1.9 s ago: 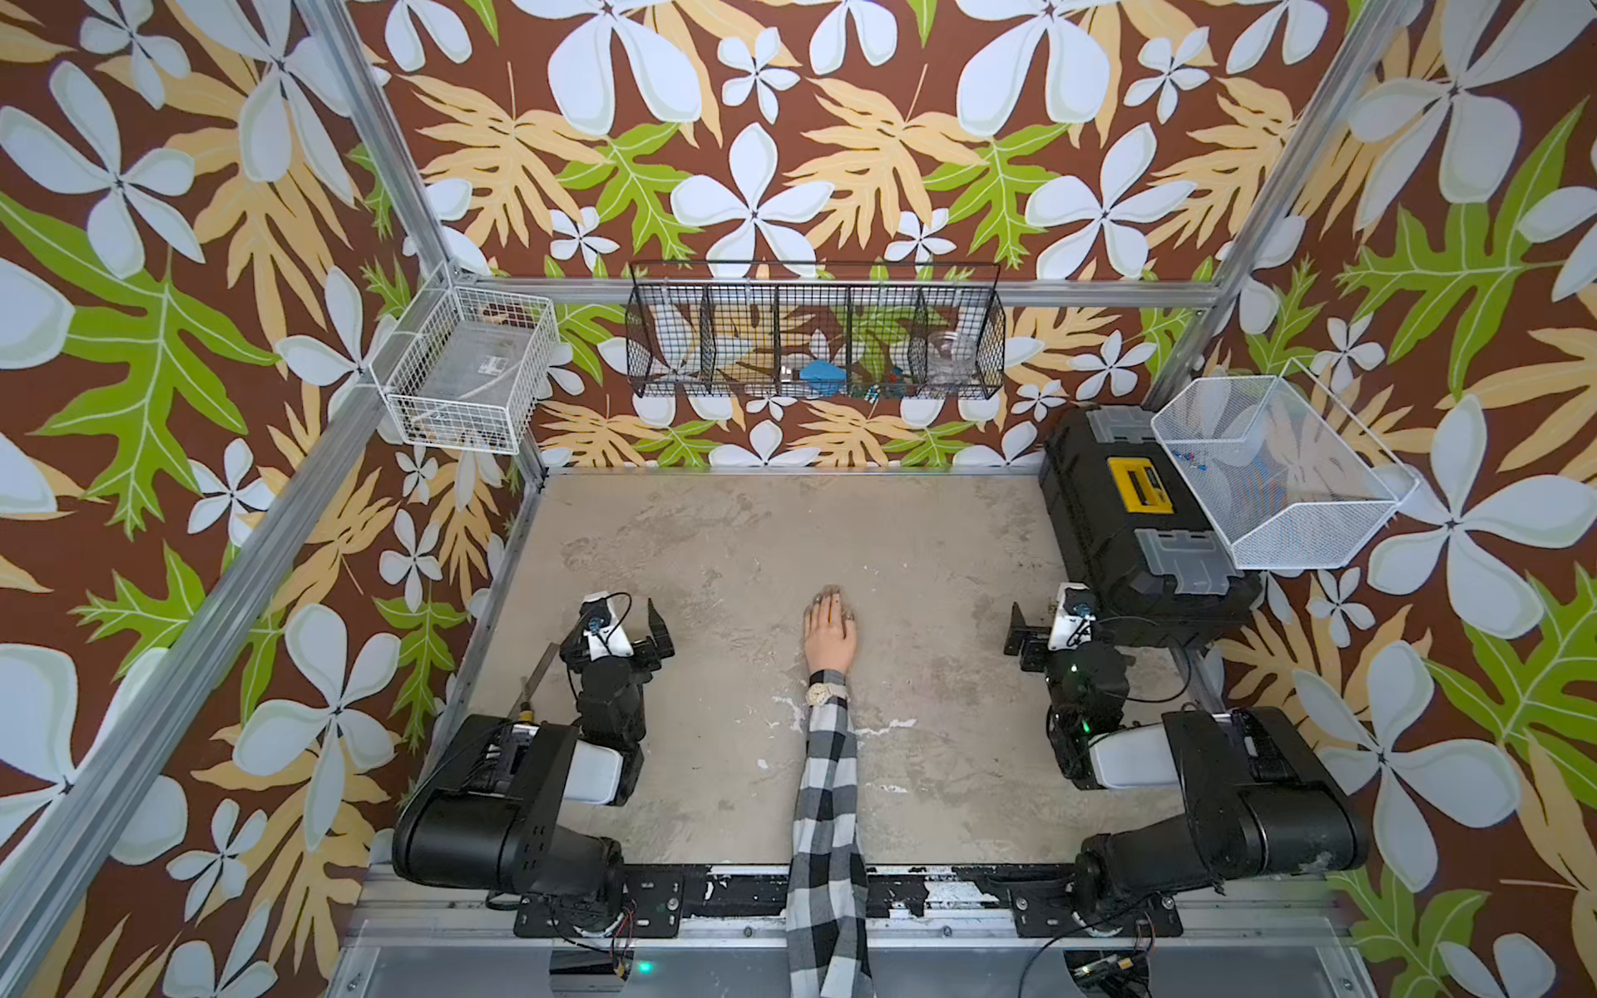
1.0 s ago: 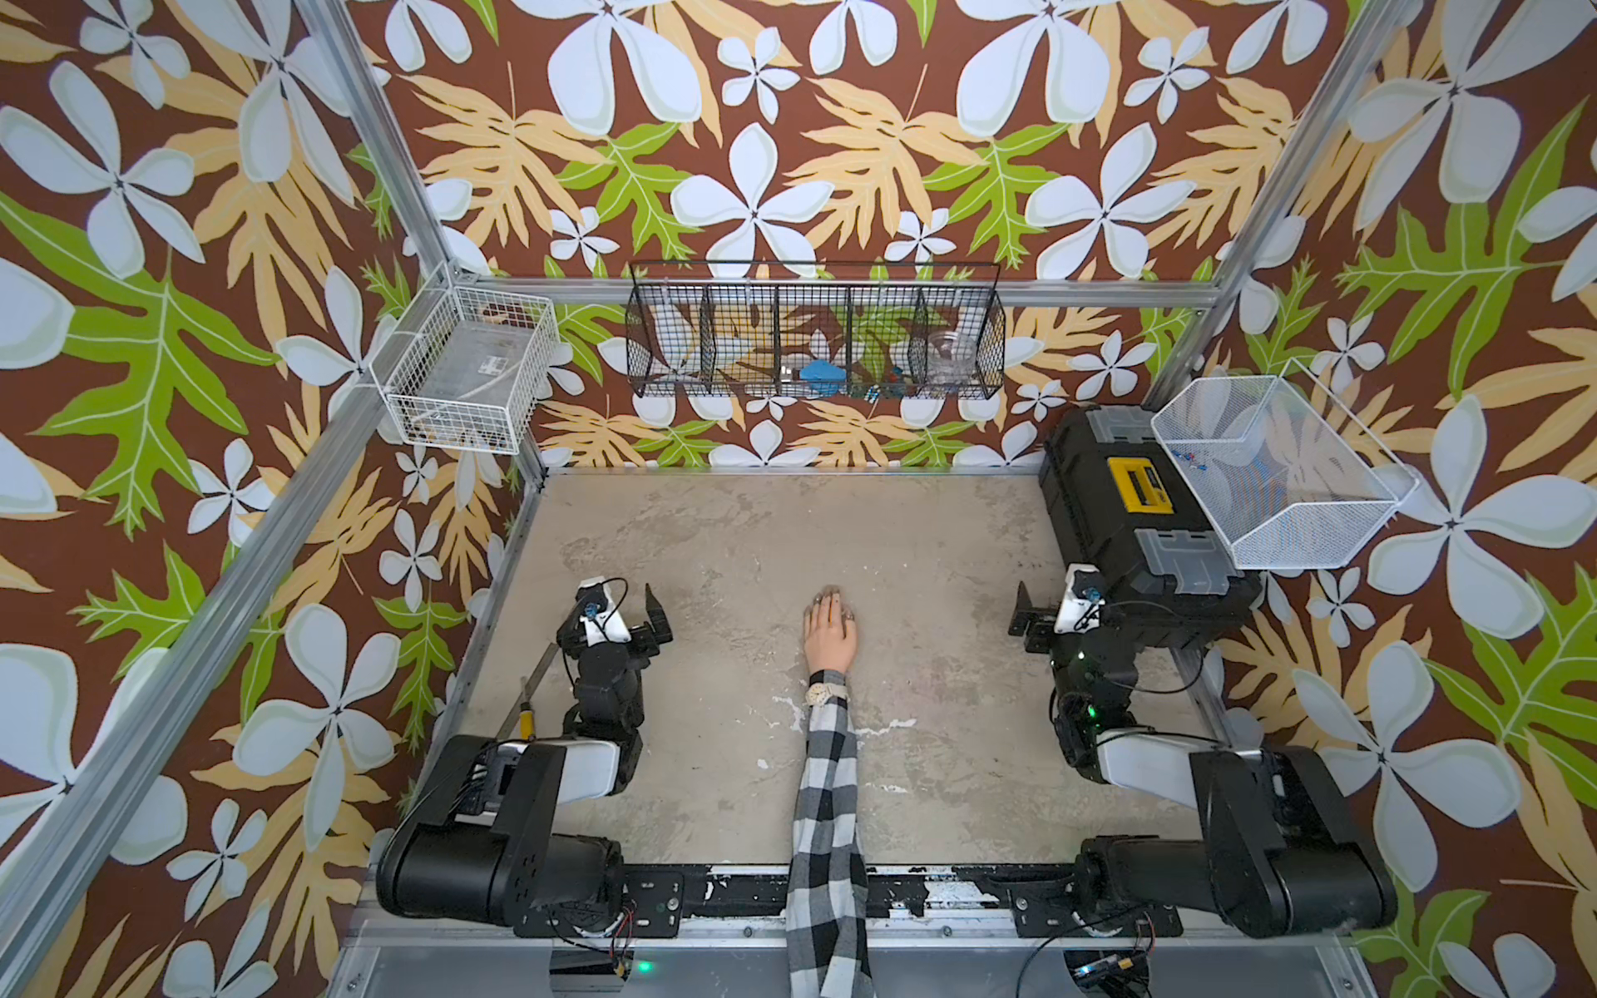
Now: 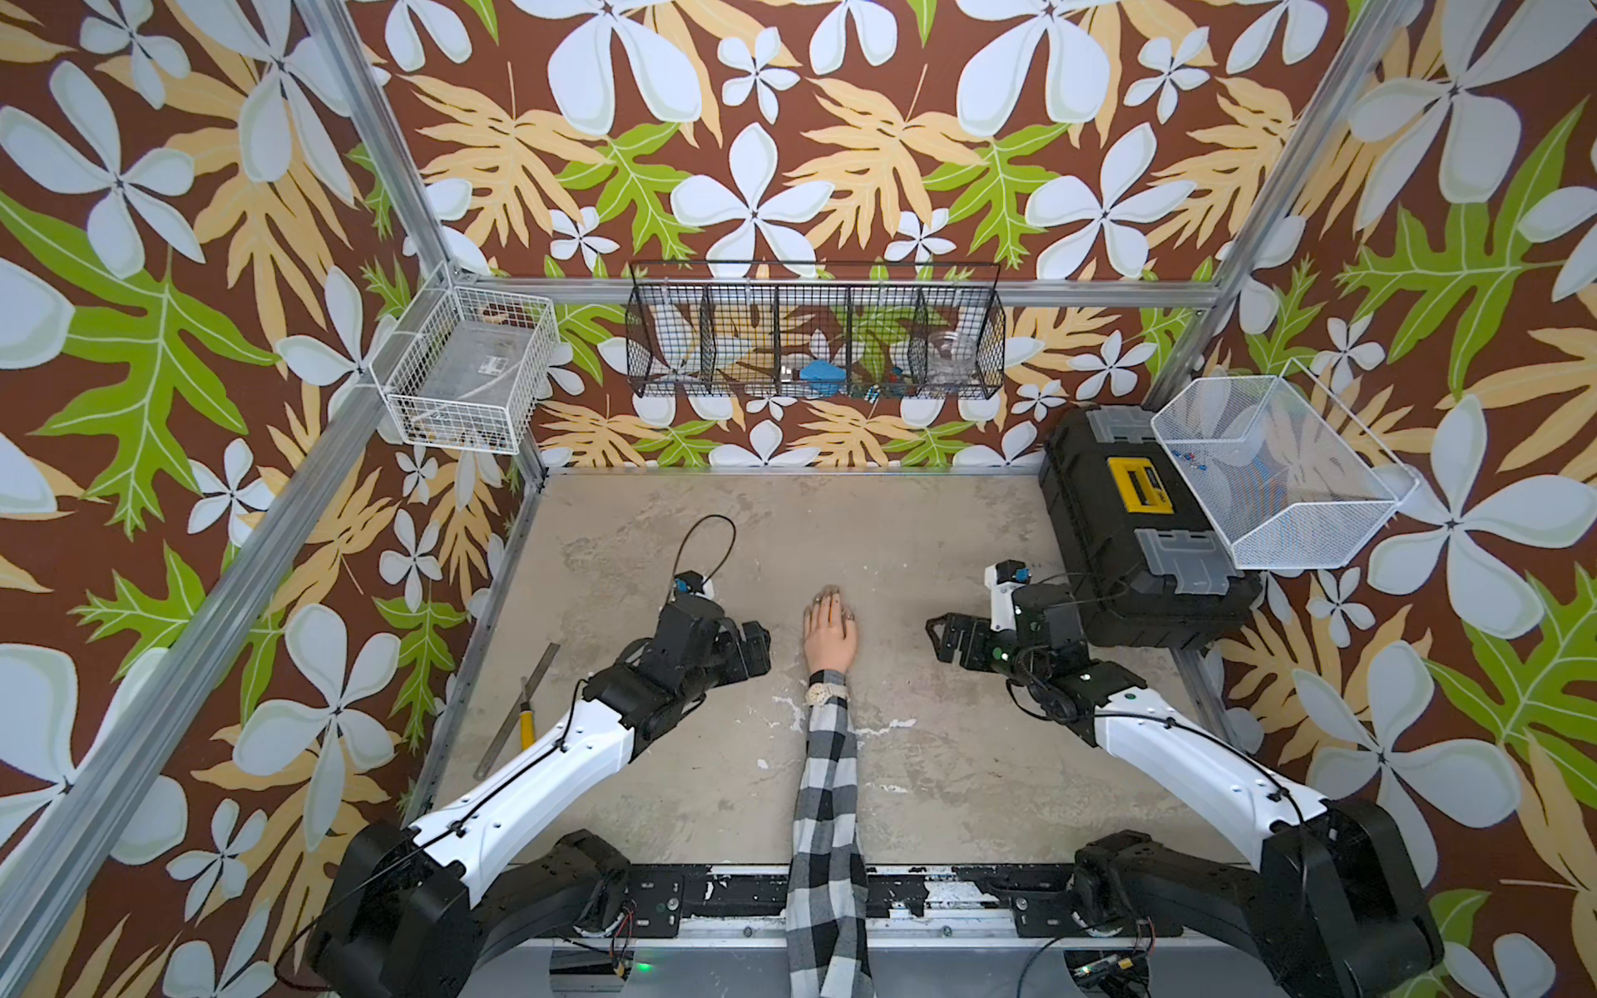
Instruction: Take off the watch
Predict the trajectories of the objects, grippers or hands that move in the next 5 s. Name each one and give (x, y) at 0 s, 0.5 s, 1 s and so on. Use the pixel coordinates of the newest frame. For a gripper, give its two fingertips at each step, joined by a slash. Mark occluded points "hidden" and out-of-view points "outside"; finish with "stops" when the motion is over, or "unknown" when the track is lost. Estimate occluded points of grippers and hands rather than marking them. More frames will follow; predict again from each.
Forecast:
robot's left gripper: (712, 650)/(767, 636) (780, 722)/(838, 713) (798, 726)/(856, 719) (800, 723)/(851, 722) (813, 722)/(845, 722) (829, 709)/(838, 709) (819, 711)/(852, 712) (819, 726)/(858, 728) (823, 727)/(855, 729) (829, 720)/(861, 721) (836, 719)/(867, 720)
robot's right gripper: (929, 624)/(980, 632) (925, 635)/(977, 643) (928, 635)/(981, 644) (928, 636)/(981, 647) (933, 643)/(986, 653) (928, 651)/(980, 660) (917, 647)/(965, 658) (917, 647)/(965, 658) (912, 649)/(959, 659) (894, 646)/(931, 661) (877, 643)/(901, 662)

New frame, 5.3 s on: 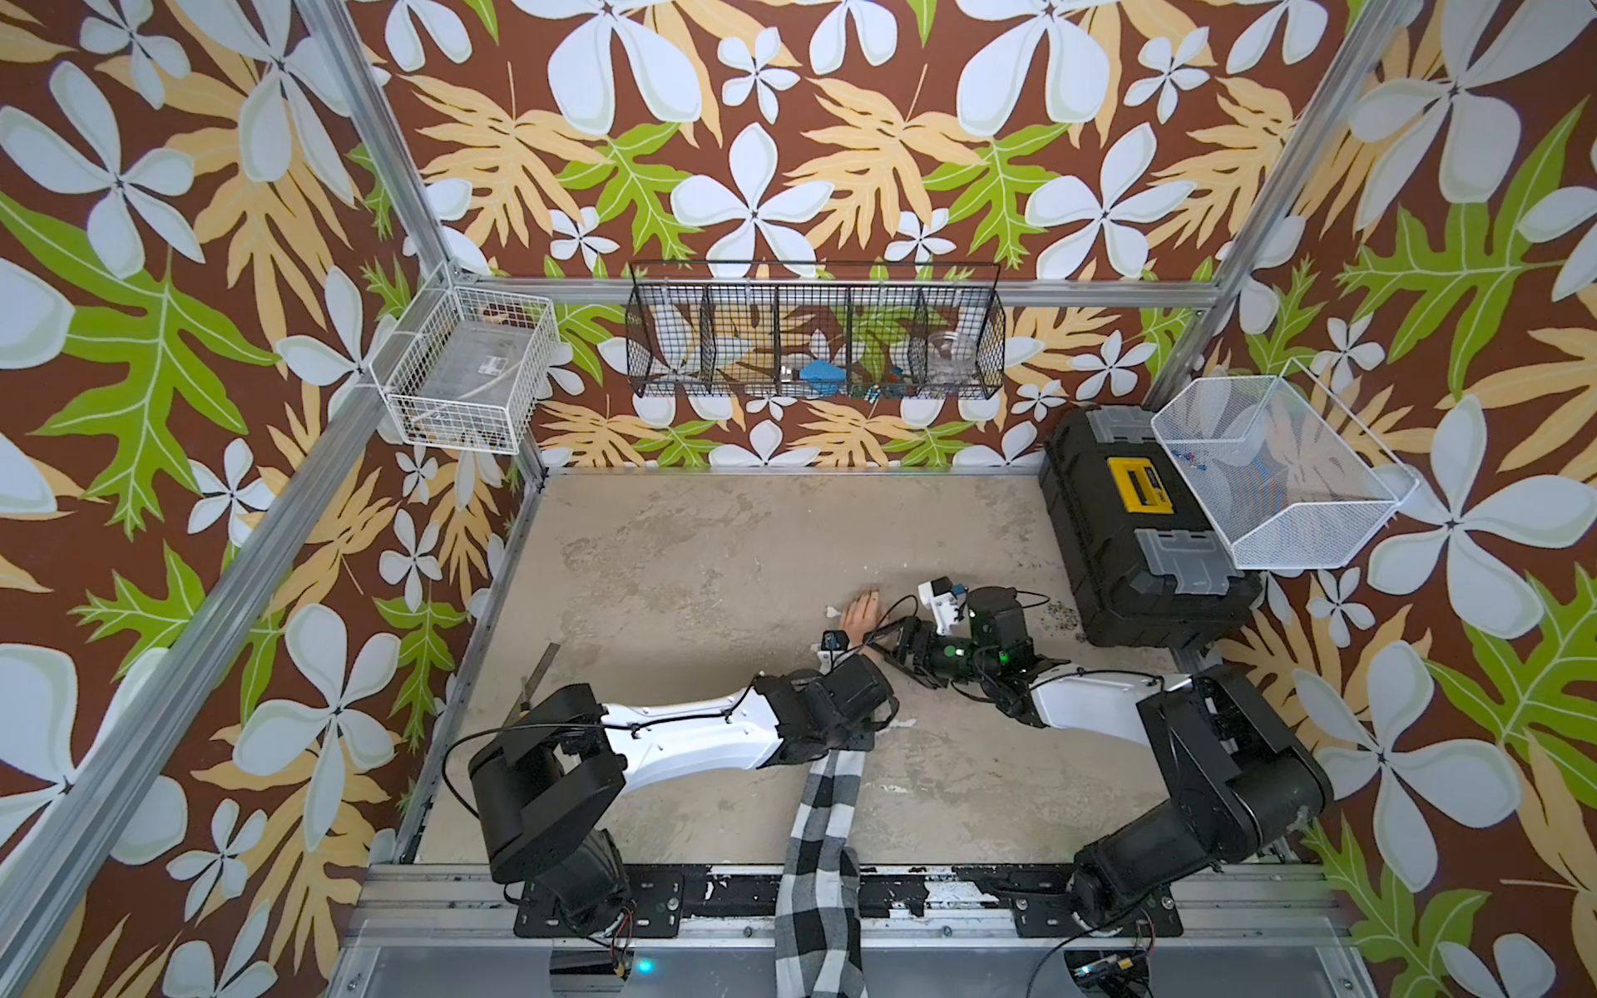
mannequin arm with plaid sleeve: (826, 808) (828, 807) (830, 804) (843, 799) (862, 792) stops
robot's left gripper: (838, 718)/(870, 720) (840, 718)/(872, 720) (841, 717)/(873, 719) (824, 712)/(872, 712) (773, 686)/(831, 676) (727, 677)/(783, 659) (704, 672)/(756, 648) (700, 670)/(752, 645) (717, 670)/(768, 650) (778, 672)/(821, 659) (803, 684)/(841, 673)
robot's right gripper: (865, 638)/(885, 656) (858, 639)/(872, 653) (859, 644)/(867, 652) (876, 635)/(886, 641) (887, 628)/(900, 632) (883, 632)/(897, 630) (863, 641)/(881, 635) (823, 644)/(866, 629) (849, 621)/(905, 616) (866, 631)/(907, 634) (865, 662)/(900, 663)

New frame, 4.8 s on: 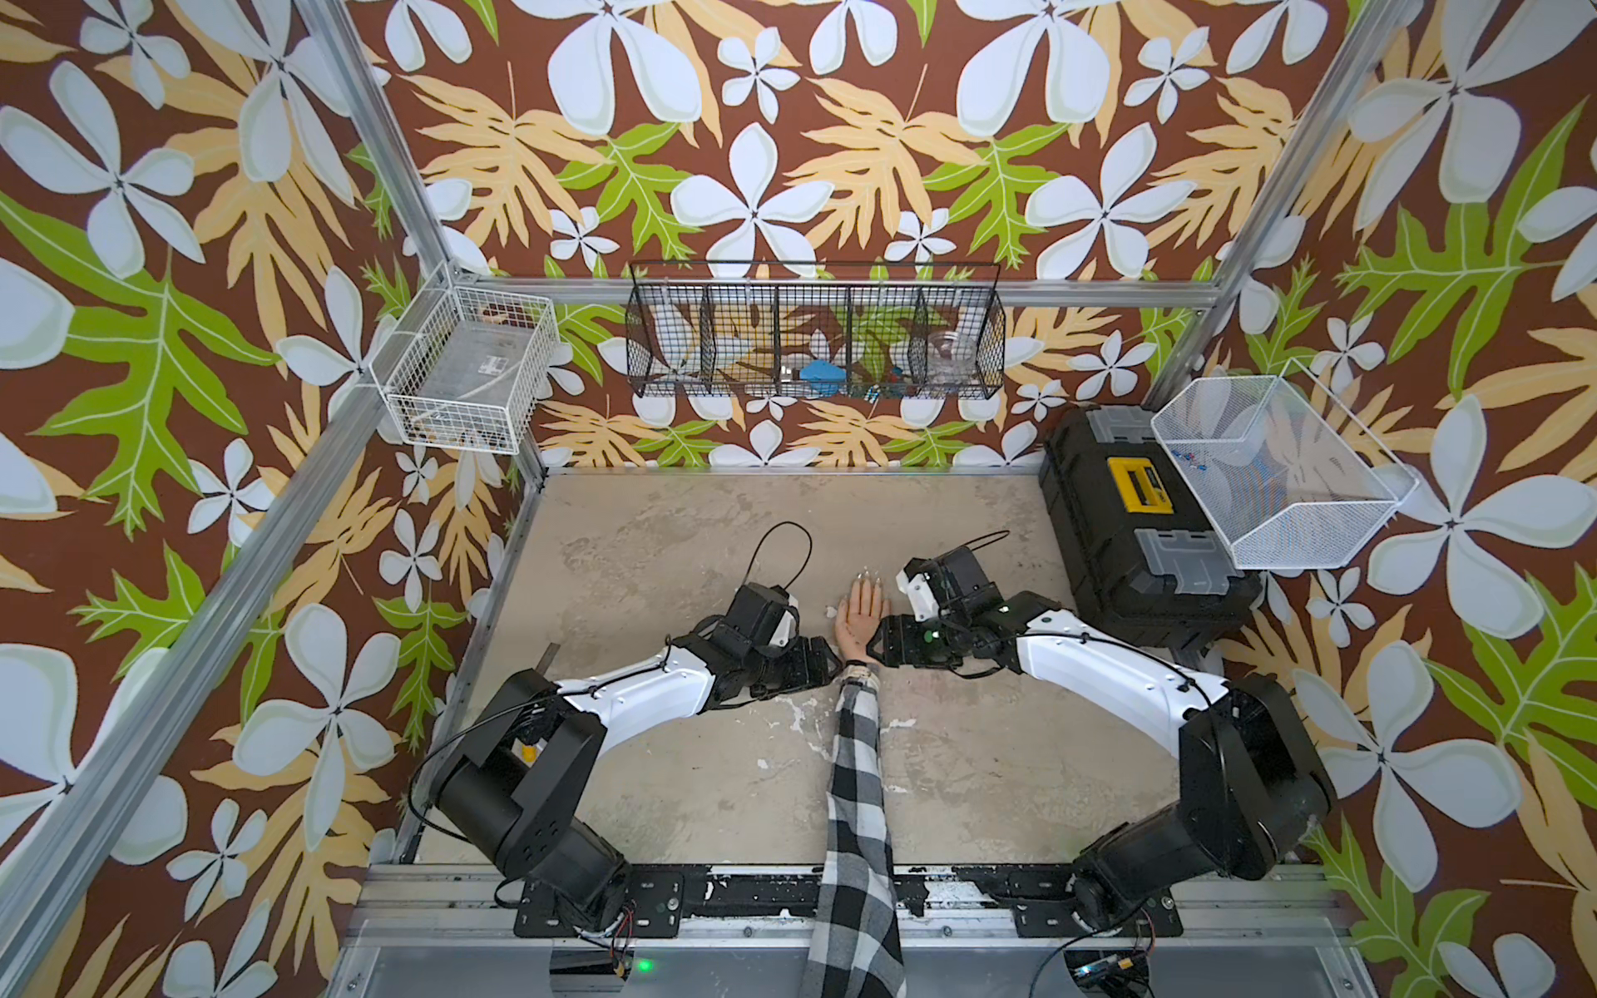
robot's right gripper: (867, 651)/(904, 653) (857, 667)/(890, 666) (852, 668)/(881, 667) (854, 673)/(878, 672) (858, 674)/(872, 673) (863, 669)/(892, 668) (855, 650)/(874, 649) (851, 669)/(868, 667) stops

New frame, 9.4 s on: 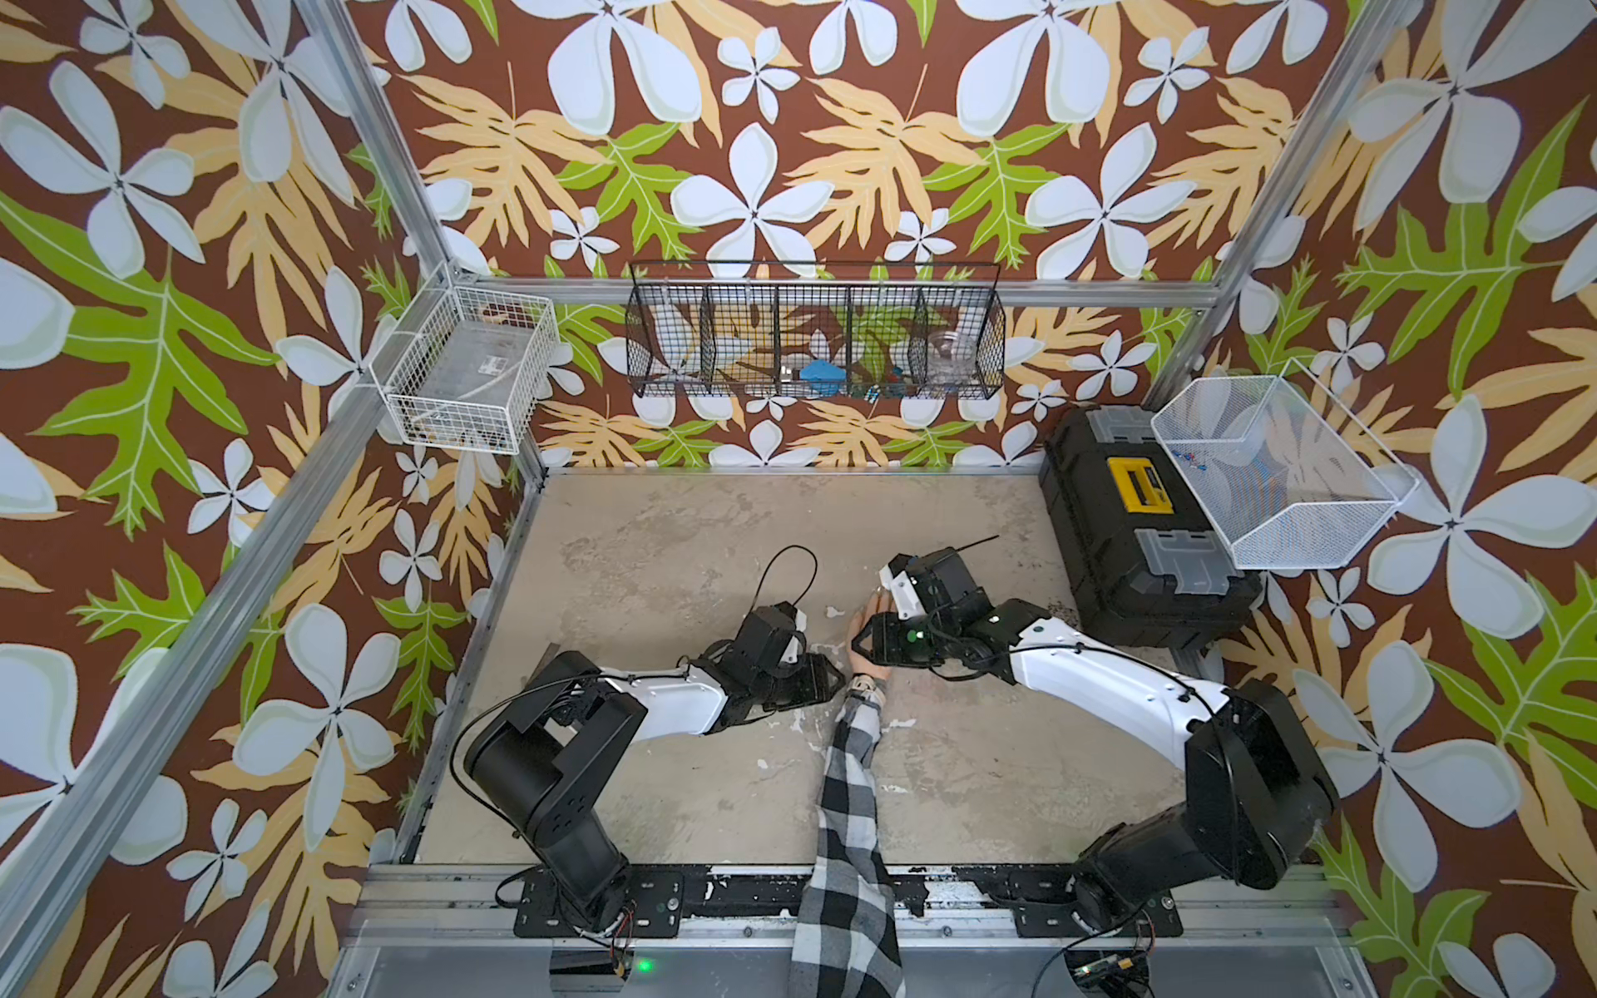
robot's right gripper: (852, 646)/(874, 648) (862, 675)/(886, 670) (855, 681)/(874, 676) (865, 683)/(871, 682) (855, 683)/(875, 680) (856, 673)/(886, 666) (848, 671)/(872, 663) (864, 673)/(870, 671) (868, 674)/(872, 673) (864, 674)/(879, 669) (875, 669)/(879, 668)

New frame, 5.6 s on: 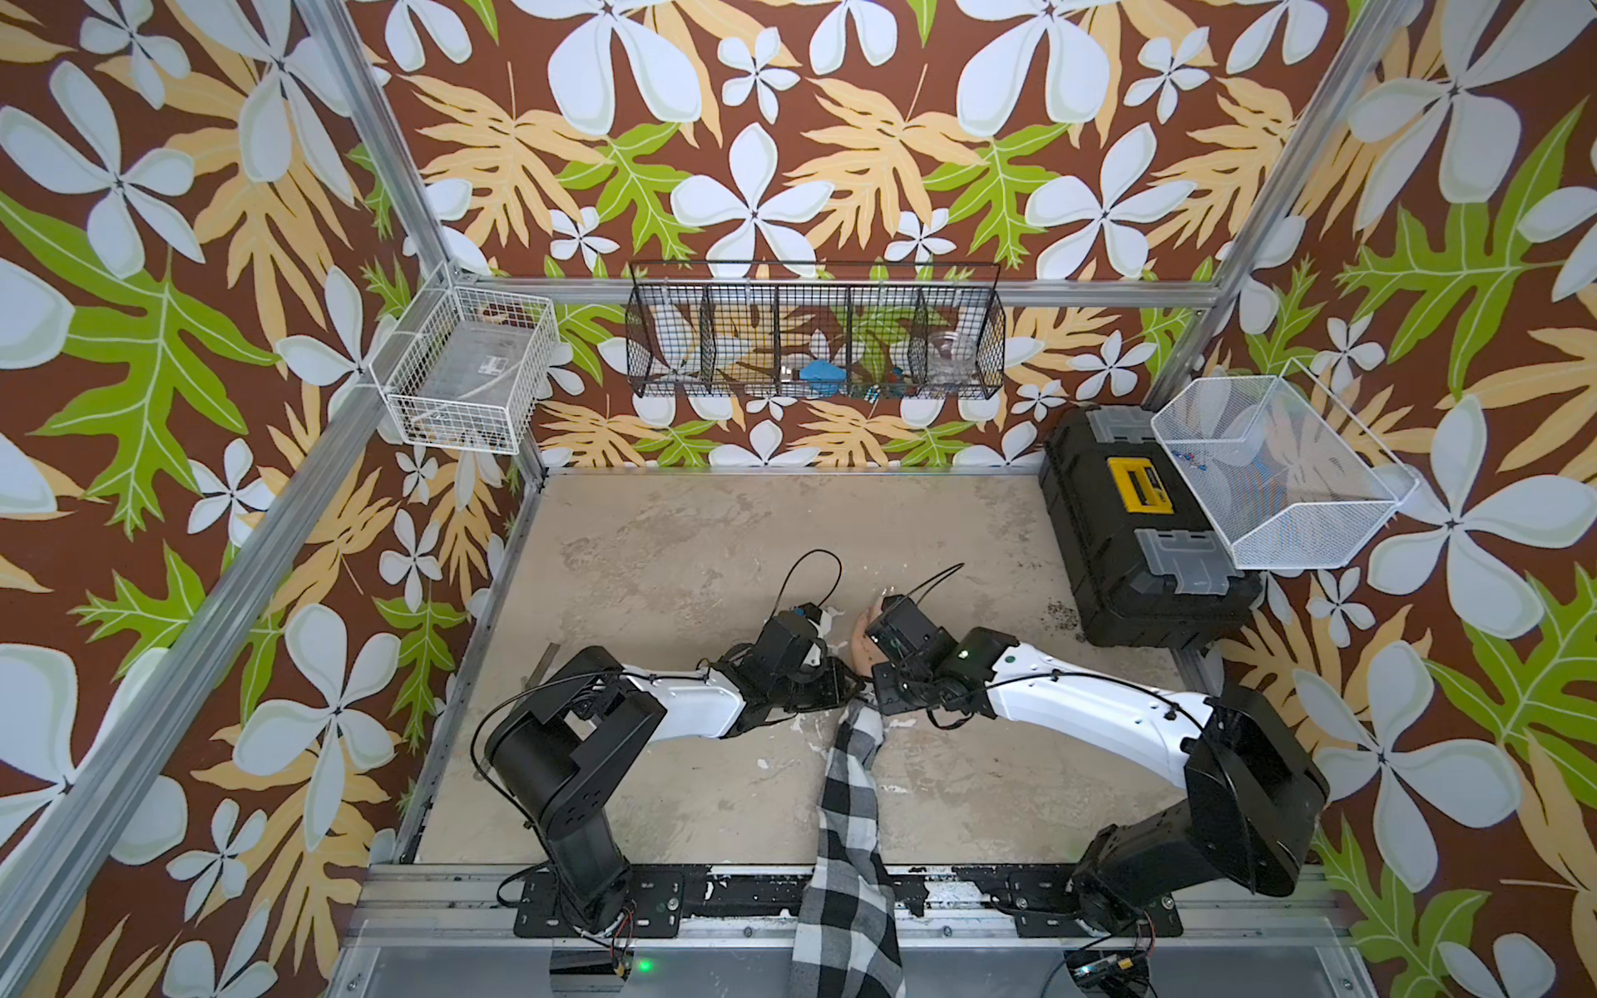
robot's left gripper: (850, 689)/(862, 686) (857, 688)/(863, 686) (860, 688)/(866, 687) (849, 685)/(866, 683) (846, 680)/(873, 679) (851, 683)/(879, 686) (858, 689)/(886, 695) (853, 678)/(881, 683) (865, 688)/(893, 696) (852, 681)/(880, 690) (854, 669)/(882, 681)

